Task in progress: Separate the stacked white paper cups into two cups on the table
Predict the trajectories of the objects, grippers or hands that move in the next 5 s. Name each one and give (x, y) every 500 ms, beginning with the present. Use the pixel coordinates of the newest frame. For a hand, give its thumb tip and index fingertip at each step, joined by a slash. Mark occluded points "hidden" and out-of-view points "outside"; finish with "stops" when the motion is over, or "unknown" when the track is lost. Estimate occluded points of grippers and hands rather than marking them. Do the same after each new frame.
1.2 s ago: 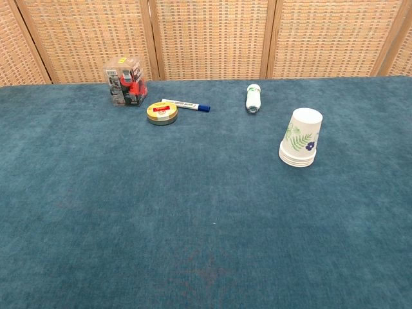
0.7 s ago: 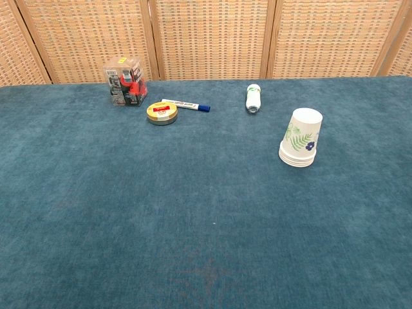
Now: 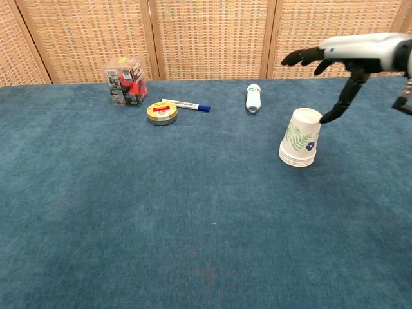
single white floral paper cup: (301, 135) (301, 135) (301, 131) (289, 114) (254, 88) (222, 84) (215, 88) (214, 89) (216, 91) (221, 90) (242, 86)
stack of white floral paper cups: (300, 140) (300, 140) (299, 136) (285, 119) (247, 93) (214, 88) (206, 92) (206, 93) (208, 95) (212, 95) (185, 99)
left robot hand: outside outside outside outside outside (142, 109)/(158, 61) (169, 105)/(175, 73) (177, 102)/(184, 77) (180, 103)/(188, 80) (184, 102)/(189, 82) (164, 94)/(169, 80)
right robot hand: (321, 122)/(282, 64) (301, 141)/(268, 97) (305, 140)/(285, 111) (292, 118)/(283, 97) (257, 85)/(255, 68) (224, 75)/(229, 61) (215, 78)/(223, 64) (215, 79)/(223, 64) (217, 81)/(223, 66) (222, 79)/(229, 64) (243, 75)/(249, 60)

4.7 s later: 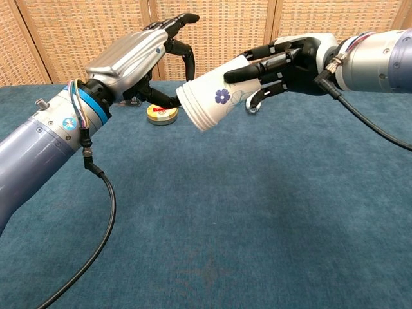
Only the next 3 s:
single white floral paper cup: (224, 89) (255, 83) (284, 100) (301, 115) (307, 123) (300, 133) (300, 133)
stack of white floral paper cups: (214, 94) (166, 103) (102, 103) (59, 136) (57, 147) (64, 145) (64, 145)
left robot hand: (185, 101)/(190, 82) (150, 89)/(154, 79) (93, 85)/(99, 78) (60, 117)/(63, 112) (58, 129)/(67, 115) (52, 126)/(84, 73) outside
right robot hand: (225, 77)/(232, 63) (255, 73)/(261, 58) (283, 97)/(284, 79) (300, 118)/(296, 97) (312, 125)/(303, 94) (328, 120)/(306, 54) outside

